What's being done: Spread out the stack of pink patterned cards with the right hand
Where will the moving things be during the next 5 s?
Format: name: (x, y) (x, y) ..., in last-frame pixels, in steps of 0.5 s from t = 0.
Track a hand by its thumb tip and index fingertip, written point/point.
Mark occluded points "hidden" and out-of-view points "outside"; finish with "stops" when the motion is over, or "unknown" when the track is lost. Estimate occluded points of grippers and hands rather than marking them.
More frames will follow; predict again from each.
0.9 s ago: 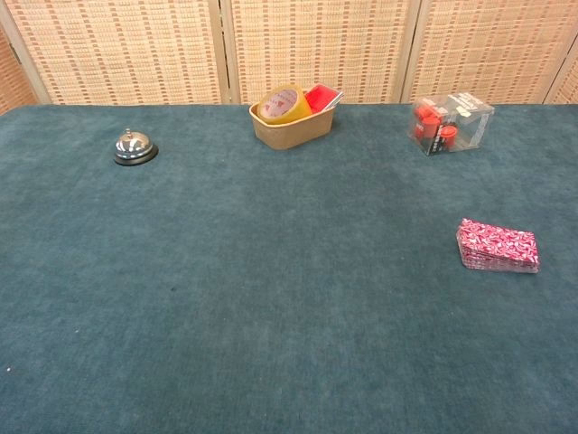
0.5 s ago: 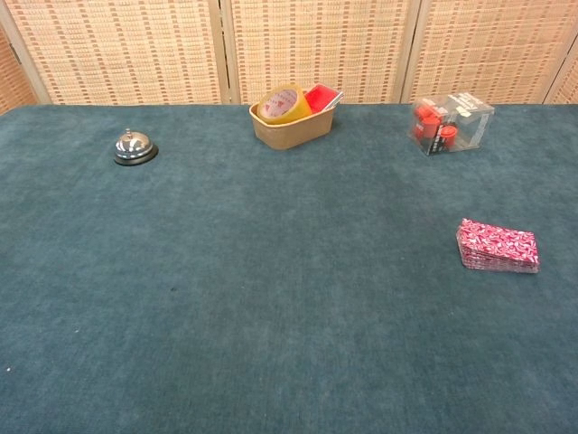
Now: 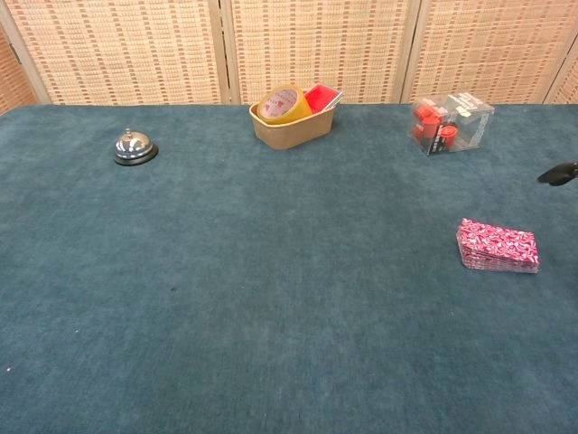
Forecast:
pink patterned card stack: (498, 242) (498, 242) (498, 242) (498, 242) (498, 243) (497, 243) (497, 240) (494, 235) (478, 234) (460, 279) (449, 306)
five-fingered robot hand: (576, 251)/(538, 180) (536, 266)/(495, 204) (519, 266)/(481, 210) (511, 269)/(474, 218) (504, 269)/(471, 223) (503, 265)/(473, 225) (501, 261)/(475, 221) (498, 257)/(471, 215) (487, 260)/(448, 209) (482, 305)/(424, 240) (495, 307)/(429, 232)

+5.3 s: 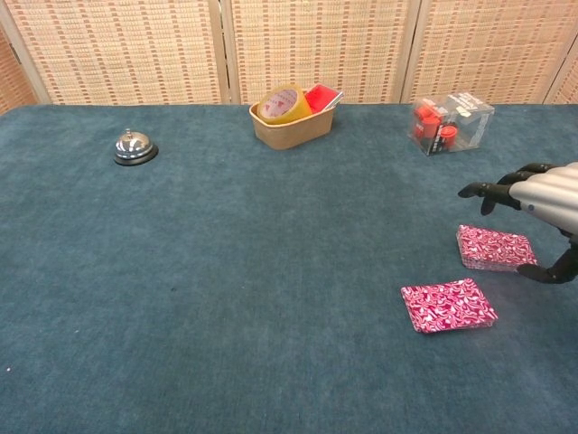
pink patterned card stack: (497, 249) (497, 249) (497, 249) (497, 249) (498, 250) (497, 247) (482, 238) (441, 237) (408, 247) stops
five-fingered robot hand: (518, 269)/(459, 194) (523, 266)/(474, 205) (511, 270)/(469, 221) (508, 271)/(472, 228) (506, 271)/(475, 232) (504, 267)/(474, 228) (488, 261)/(459, 218) (447, 261)/(419, 218) (418, 268)/(386, 216) (435, 261)/(391, 191) outside

